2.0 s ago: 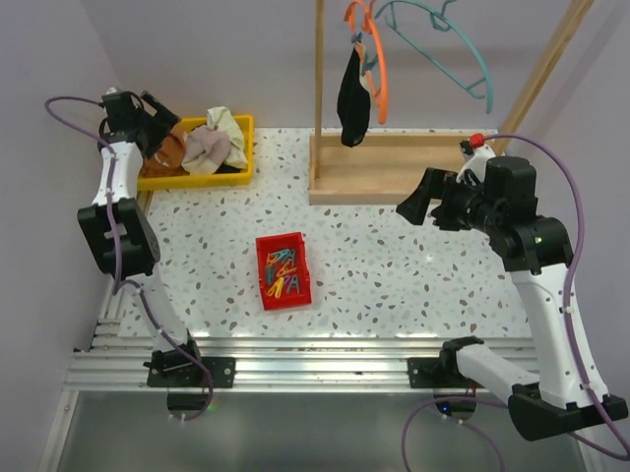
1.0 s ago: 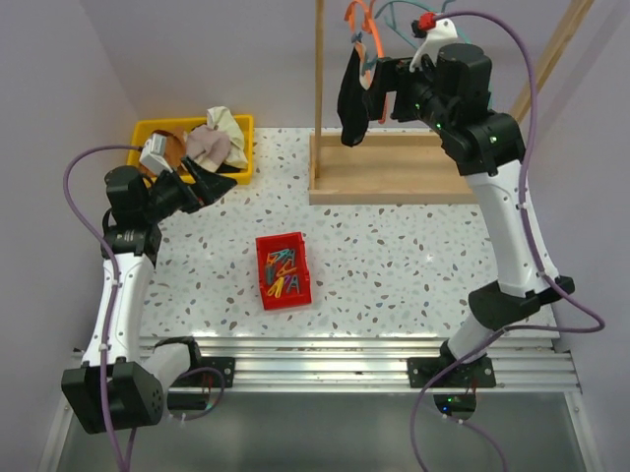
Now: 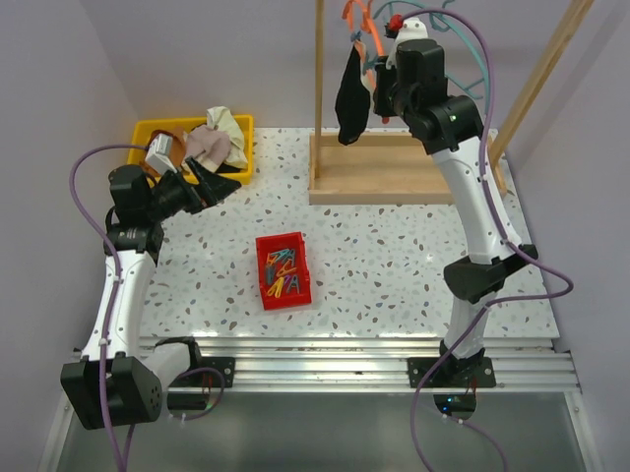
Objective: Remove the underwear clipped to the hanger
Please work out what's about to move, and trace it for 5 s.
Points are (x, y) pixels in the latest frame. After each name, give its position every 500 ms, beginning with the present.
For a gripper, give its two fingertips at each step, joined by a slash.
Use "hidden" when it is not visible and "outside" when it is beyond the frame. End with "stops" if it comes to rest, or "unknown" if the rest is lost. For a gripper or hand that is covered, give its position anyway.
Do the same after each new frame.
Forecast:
orange hanger: (370, 48) (384, 42) (386, 38) (381, 45) (382, 43) (383, 41) (386, 33) (390, 51) (415, 112) (440, 171) (412, 215)
black underwear with cream waistband: (353, 97) (370, 99) (366, 99) (365, 99) (370, 98) (367, 95) (362, 82) (365, 101) (384, 163) (407, 224) (406, 249)
teal clothespin: (370, 63) (382, 57) (384, 55) (381, 62) (382, 62) (381, 61) (382, 42) (387, 64) (412, 134) (438, 198) (408, 233)
blue-grey clothespin: (355, 36) (371, 35) (371, 33) (370, 38) (374, 36) (375, 34) (371, 14) (373, 35) (392, 103) (422, 171) (390, 212)
robot's left gripper: (220, 191)/(239, 183) (222, 158)/(234, 147) (223, 150)/(233, 139) (224, 151)/(234, 140) (224, 151)/(234, 141) (224, 151)/(234, 141) (224, 151)/(235, 141) (226, 150)/(235, 140) (258, 148)/(258, 143) (304, 199)/(311, 196) (346, 245)/(365, 241)
robot's right gripper: (377, 94)/(383, 94) (388, 77)/(394, 78) (388, 72)/(394, 73) (384, 89)/(390, 90) (374, 99)/(393, 100) (382, 94)/(387, 94) (385, 73)/(391, 73) (390, 91)/(395, 92) (427, 151)/(433, 151) (447, 227)/(452, 227) (409, 266)/(414, 266)

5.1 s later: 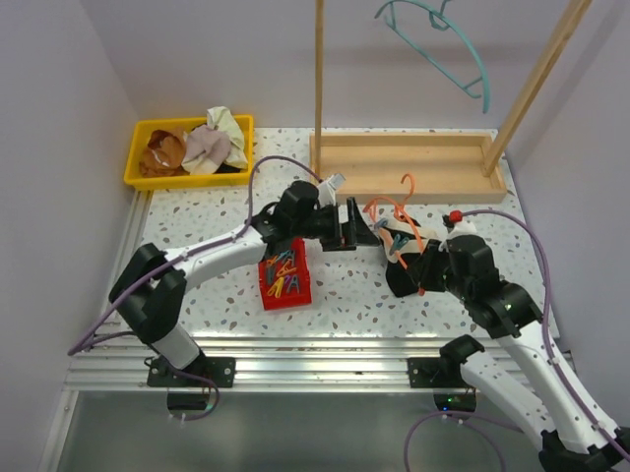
teal clothespin: (399, 244) (397, 244) (393, 243) (397, 239) (399, 242) (400, 246) (395, 251) (392, 249) (386, 245) (385, 239) (387, 235)
blue-grey clothespin: (380, 224) (382, 224) (384, 223) (391, 222) (392, 224) (394, 227) (394, 226) (394, 223) (388, 217) (386, 212) (389, 211)
robot's left gripper: (356, 247)/(379, 242) (375, 241)/(407, 242) (359, 242)/(393, 243) (343, 252)/(376, 246) (372, 240)/(402, 228) (377, 247)/(406, 235) (365, 261)/(393, 248) (379, 257)/(400, 237) (382, 254)/(394, 229) (389, 248)/(395, 228) (388, 238)/(389, 233)

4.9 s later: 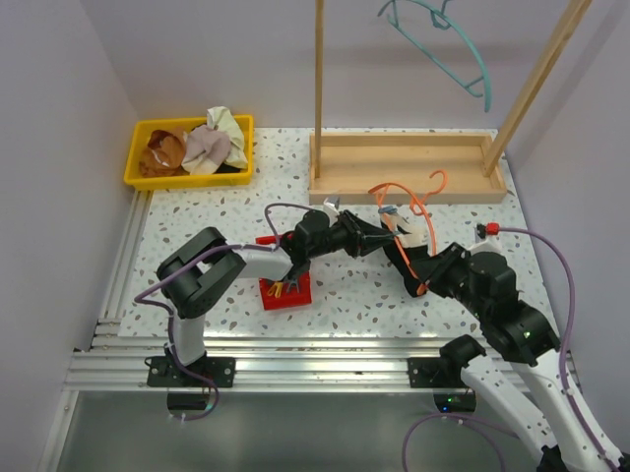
orange hanger: (409, 219) (414, 225) (417, 227) (416, 221) (411, 214) (404, 225) (408, 223) (406, 224) (403, 232) stops
teal clothespin: (388, 235) (385, 236) (324, 254) (283, 270) (282, 278) stops
blue-grey clothespin: (388, 209) (394, 216) (398, 219) (397, 214) (392, 209) (383, 223) (387, 222) (382, 222) (369, 230) stops
robot's left gripper: (390, 238)/(391, 233) (383, 237)/(384, 232) (314, 235)/(319, 233) (283, 270)/(289, 268) (281, 245)/(311, 238) (339, 225)/(368, 219) (368, 223)/(400, 221) (353, 218)/(386, 215) (333, 233)/(364, 225) (347, 234)/(373, 219) (366, 247)/(389, 229)
robot's right gripper: (412, 263)/(415, 265) (416, 266)/(419, 268) (421, 269)/(424, 271) (419, 263)/(423, 265) (420, 257)/(425, 257) (417, 262)/(422, 261) (420, 260)/(424, 260) (419, 260)/(424, 260) (424, 258)/(429, 259) stops

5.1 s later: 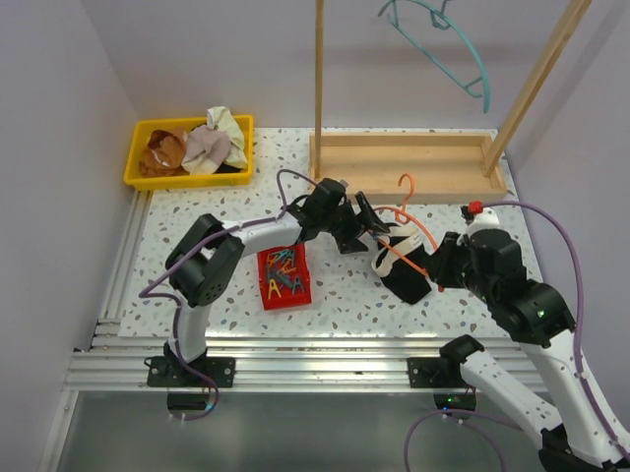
orange hanger: (404, 233) (406, 232) (406, 233) (410, 230) (409, 219) (408, 188) (402, 110) (393, 38) stops
blue-grey clothespin: (372, 233) (377, 234) (373, 231) (346, 218) (300, 234) (286, 279) (290, 286) stops
robot's left gripper: (367, 248)/(388, 230) (377, 236)/(377, 235) (366, 239)/(367, 239) (345, 221)/(345, 221) (288, 257)/(288, 256) (277, 270)/(285, 269) (262, 265)/(294, 261) (263, 247)/(295, 243) (263, 244)/(295, 240) (272, 226)/(304, 222) (279, 223)/(310, 221)
robot's right gripper: (425, 261)/(430, 261) (424, 260)/(429, 261) (424, 261)/(429, 261) (428, 259)/(433, 260) (427, 256)/(432, 256) (429, 228)/(434, 228) (425, 154)/(431, 153) (408, 77)/(414, 77) (406, 75)/(412, 76) (403, 73)/(409, 74) (387, 70)/(426, 74)

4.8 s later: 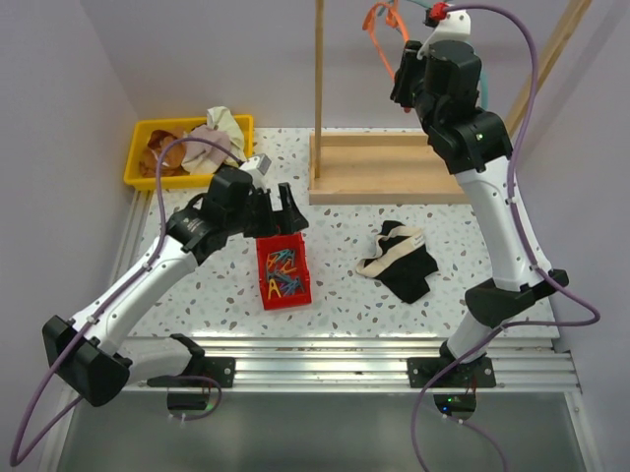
black underwear with cream waistband: (401, 262) (401, 262) (401, 262) (404, 266) (401, 265) (312, 166) (201, 145) (185, 152) (188, 148) (182, 149) (182, 149)
robot's left gripper: (275, 226)/(306, 223) (310, 199)/(339, 203) (365, 245)/(390, 265) (374, 257)/(396, 280) (381, 269)/(381, 270) (311, 163)/(312, 163) (189, 114)/(190, 114) (175, 140)/(176, 140) (182, 160)/(207, 146) (178, 112)/(196, 92) (212, 140)/(226, 129)
robot's right gripper: (399, 73)/(412, 74) (413, 99)/(460, 104) (473, 236)/(518, 247) (475, 256)/(518, 268) (470, 257)/(511, 268) (459, 253)/(500, 263) (434, 244)/(473, 251) (425, 236)/(465, 243) (415, 238)/(455, 245) (403, 229)/(440, 234) (405, 213)/(443, 218)

